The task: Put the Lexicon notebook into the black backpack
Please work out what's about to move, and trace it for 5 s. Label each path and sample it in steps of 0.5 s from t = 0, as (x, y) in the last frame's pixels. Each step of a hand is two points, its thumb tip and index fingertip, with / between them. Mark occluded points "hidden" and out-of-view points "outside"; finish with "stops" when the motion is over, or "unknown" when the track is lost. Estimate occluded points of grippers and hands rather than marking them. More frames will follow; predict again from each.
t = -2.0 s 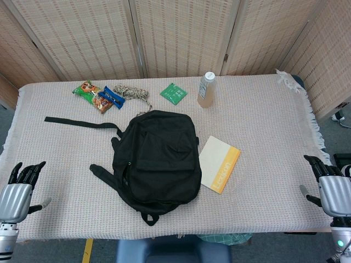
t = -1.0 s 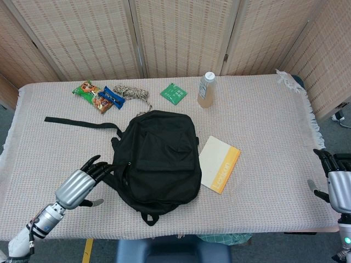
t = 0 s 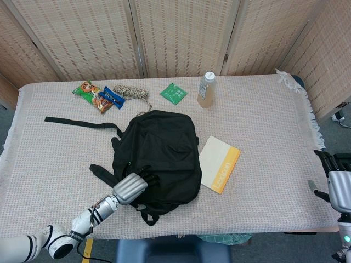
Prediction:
white and yellow Lexicon notebook: (216, 164) (216, 164) (216, 164) (216, 164) (216, 164) (216, 164) (216, 164) (216, 164) (214, 163) (212, 162) (210, 159)
left robot hand: (145, 207)/(159, 182) (141, 199)/(152, 181) (146, 190)/(152, 178) (143, 171)/(147, 162) (136, 151)/(140, 144) (132, 142)/(135, 137) (130, 139)/(133, 135) stops
right robot hand: (309, 181)/(314, 150) (308, 181)/(314, 151) (307, 182)/(312, 152) (283, 185)/(280, 157) (254, 188)/(243, 163) (240, 182)/(228, 161) (232, 179)/(219, 160) (227, 177)/(215, 160) (225, 175)/(213, 161) (224, 173)/(214, 160) (222, 170)/(213, 158)

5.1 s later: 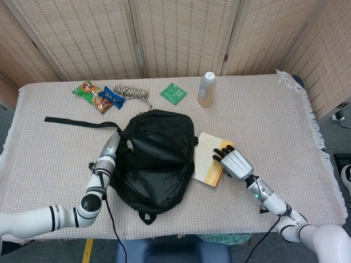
white and yellow Lexicon notebook: (210, 159) (208, 157) (207, 156) (209, 155) (214, 156) (207, 165) (182, 186) (160, 193) (154, 187) (157, 177) (158, 171)
left robot hand: (129, 140)/(132, 136) (129, 139)/(132, 136) (129, 139)/(132, 136) (132, 140)/(134, 136) (136, 139)/(138, 135) (138, 135)/(140, 130) (137, 132)/(139, 128) (138, 133)/(140, 128) (137, 134)/(140, 129) (137, 138)/(139, 132) (138, 140)/(140, 134)
right robot hand: (222, 170)/(213, 157) (219, 167)/(210, 155) (215, 165)/(207, 156) (215, 165)/(208, 157) (223, 167)/(219, 159) (221, 177)/(218, 169) (201, 194)/(194, 187) (177, 198)/(173, 191) (168, 191)/(163, 186) (167, 182)/(163, 176) (165, 178)/(159, 166)

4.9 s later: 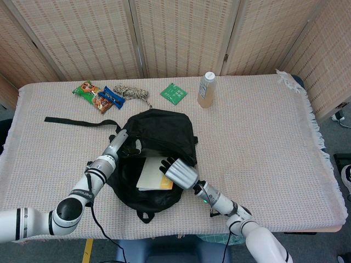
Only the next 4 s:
left robot hand: (138, 140)/(140, 134) (138, 140)/(141, 134) (138, 140)/(141, 134) (140, 141)/(143, 135) (141, 143)/(145, 137) (142, 148)/(148, 140) (139, 159)/(144, 143) (113, 165)/(112, 140) (73, 170)/(73, 146)
right robot hand: (165, 178)/(160, 169) (166, 176)/(155, 157) (171, 178)/(155, 156) (161, 179)/(145, 159) (153, 181)/(139, 163) (170, 186)/(153, 169) (199, 191)/(181, 174) (234, 184)/(218, 157) (267, 180)/(263, 144)

